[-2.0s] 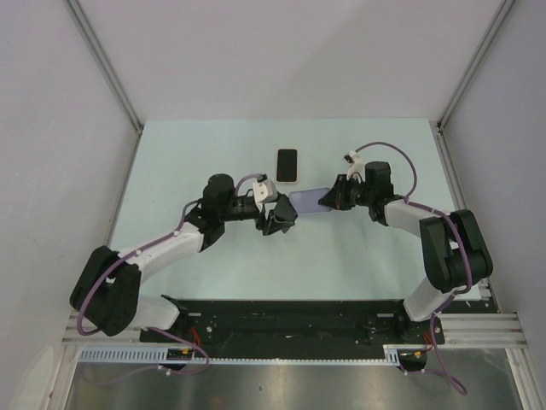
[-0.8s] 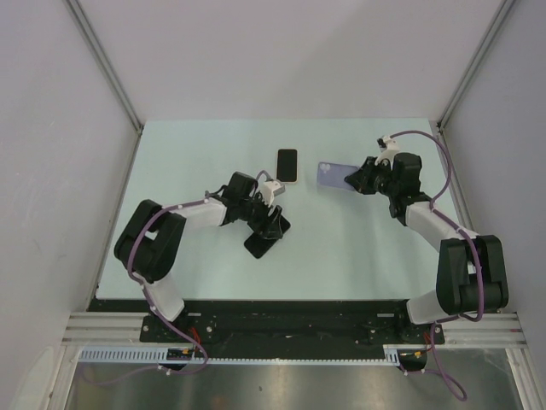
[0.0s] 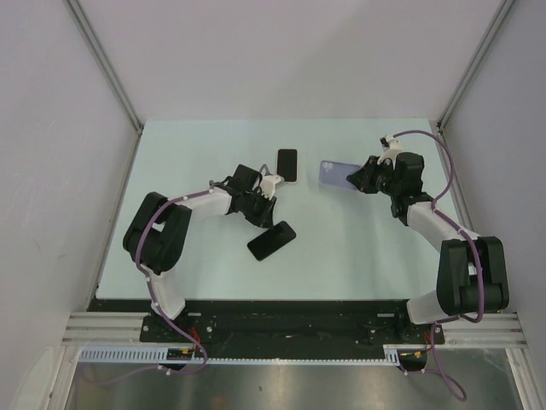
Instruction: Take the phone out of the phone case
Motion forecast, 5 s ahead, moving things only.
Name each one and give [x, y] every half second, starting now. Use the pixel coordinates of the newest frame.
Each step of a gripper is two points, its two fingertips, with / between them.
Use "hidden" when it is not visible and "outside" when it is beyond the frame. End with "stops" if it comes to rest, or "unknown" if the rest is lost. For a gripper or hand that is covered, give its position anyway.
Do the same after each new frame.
lilac phone case: [341, 175] [337, 176] [315, 207] [306, 227] [302, 229] [297, 218] [295, 216] [294, 216] [304, 211] [315, 221] [318, 244]
robot's left gripper: [269, 225]/[272, 226] [254, 224]/[261, 229] [238, 218]/[245, 224] [237, 226]/[243, 232] [248, 232]/[253, 238] [247, 241]/[252, 246] [247, 245]/[252, 250] [250, 250]/[254, 255] [249, 248]/[253, 254] [249, 217]/[257, 233] [285, 218]/[282, 244]
robot's right gripper: [348, 177]/[350, 177] [348, 177]/[349, 177] [318, 204]/[319, 203] [317, 230]/[317, 229] [310, 225]/[310, 224] [304, 215]/[304, 214] [301, 214]/[302, 213] [301, 214]/[302, 213] [303, 211]/[304, 210] [326, 209]/[326, 208] [327, 237]/[327, 236]

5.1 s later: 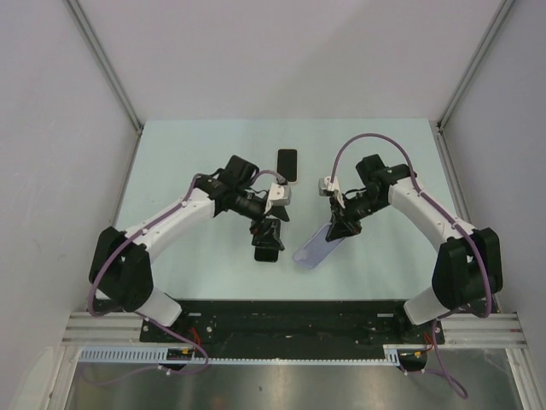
lilac phone case: [317, 247] [314, 244] [312, 240] [311, 232] [302, 204] [300, 200] [300, 195] [301, 195] [308, 208] [316, 231] [315, 239]
robot's left gripper: [289, 222]/[285, 248] [304, 233]/[300, 255] [308, 240]/[308, 244] [307, 239]/[307, 239] [298, 211]/[299, 211] [296, 205]/[296, 205] [296, 200]/[296, 200] [296, 199]/[297, 199] [284, 192]/[294, 192] [236, 168]/[250, 170] [219, 175]/[238, 180]
robot's right gripper: [326, 238]/[326, 237] [323, 237]/[323, 236] [321, 233]/[321, 232] [326, 224]/[329, 214] [339, 201]/[346, 194] [315, 201]/[321, 194] [310, 197]/[315, 194] [310, 196]/[310, 196] [315, 201]/[315, 201] [326, 235]/[326, 235] [324, 242]/[324, 242]

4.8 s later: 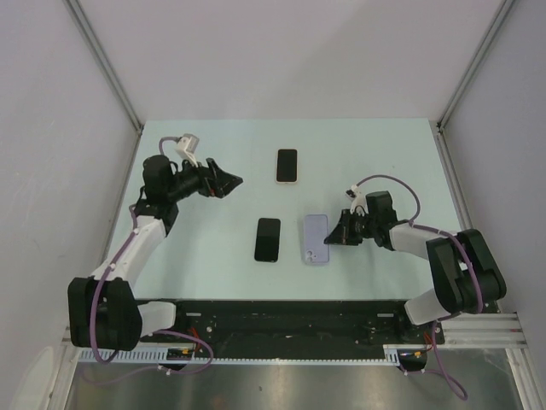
robot's left gripper: [223, 174]/[240, 178] [216, 176]/[235, 181] [216, 177]/[235, 181] [216, 178]/[235, 182] [216, 178]/[235, 182] [216, 179]/[235, 183] [216, 177]/[237, 178] [256, 159]/[280, 162] [271, 175]/[294, 178] stops
robot's right gripper: [326, 241]/[326, 241] [322, 241]/[322, 241] [322, 242]/[323, 243] [321, 241]/[324, 242] [321, 241]/[325, 242] [323, 239]/[329, 240] [335, 212]/[344, 211] [349, 198]/[368, 195] [360, 191]/[380, 189] stops

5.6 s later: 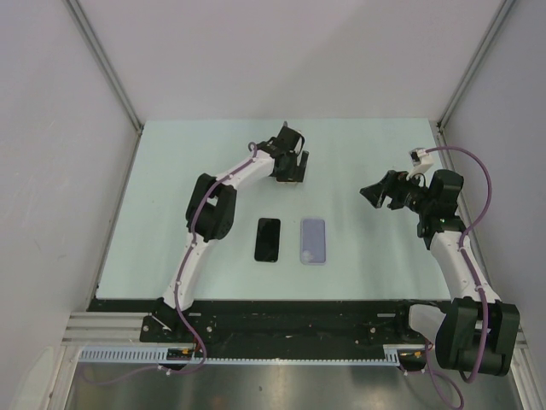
phone in a cream case: [288, 166] [288, 166] [295, 170] [308, 177] [321, 184] [327, 187] stops
robot's left gripper: [274, 175]/[298, 180] [278, 177]/[297, 180] [283, 181]/[303, 185] [304, 194]/[323, 199] [313, 200]/[337, 206] [340, 208]/[362, 213] [298, 161]/[319, 166] [233, 174]/[251, 174] [221, 184]/[239, 187] stops
robot's right gripper: [362, 190]/[380, 187] [362, 190]/[379, 188] [361, 190]/[379, 187] [362, 189]/[379, 187] [368, 186]/[387, 185] [377, 183]/[396, 184] [361, 186]/[381, 183] [332, 188]/[349, 178] [325, 190]/[342, 179] [323, 198]/[338, 184] [325, 199]/[339, 184]

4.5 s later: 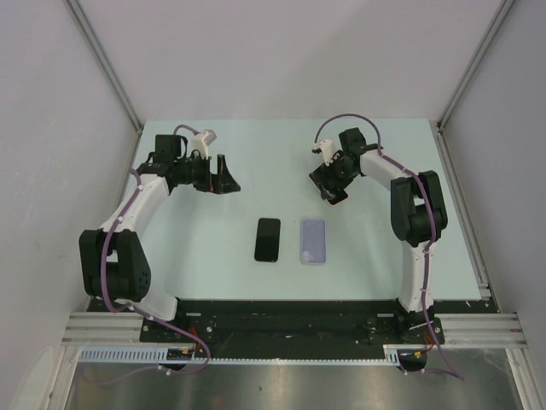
phone in a cream case: [328, 186] [328, 186] [328, 186] [328, 186] [328, 186] [328, 200] [327, 212] stops
robot's left gripper: [222, 185]/[239, 188] [219, 183]/[238, 187] [213, 174]/[233, 182] [215, 170]/[235, 178] [230, 168]/[246, 173] [249, 172]/[262, 174] [251, 173]/[264, 175] [251, 177]/[265, 179] stops
robot's right gripper: [323, 198]/[338, 183] [325, 199]/[339, 184] [324, 199]/[338, 184] [325, 198]/[338, 184] [326, 201]/[338, 185] [317, 189]/[329, 171] [330, 184]/[334, 180] [319, 199]/[335, 187] [315, 209]/[335, 197] [314, 217]/[334, 205] [314, 215]/[335, 204]

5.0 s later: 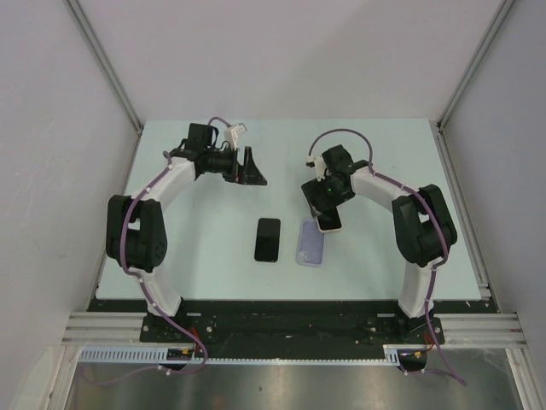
phone in a cream case: [327, 212] [327, 212] [327, 212] [327, 212] [327, 211] [328, 209] [348, 193] [362, 179] [366, 175] stops
robot's left gripper: [253, 180]/[267, 183] [253, 180]/[267, 183] [253, 180]/[267, 183] [253, 180]/[267, 183] [254, 180]/[268, 183] [259, 185]/[273, 189] [281, 211]/[293, 221] [292, 238]/[303, 248] [294, 253]/[305, 264] [299, 257]/[309, 268] [302, 260]/[312, 271]
robot's right gripper: [314, 215]/[335, 204] [317, 211]/[340, 201] [315, 217]/[337, 209] [314, 218]/[336, 210] [316, 216]/[336, 210] [318, 214]/[338, 208] [335, 196]/[356, 194] [350, 182]/[372, 181] [354, 175]/[376, 174] stops

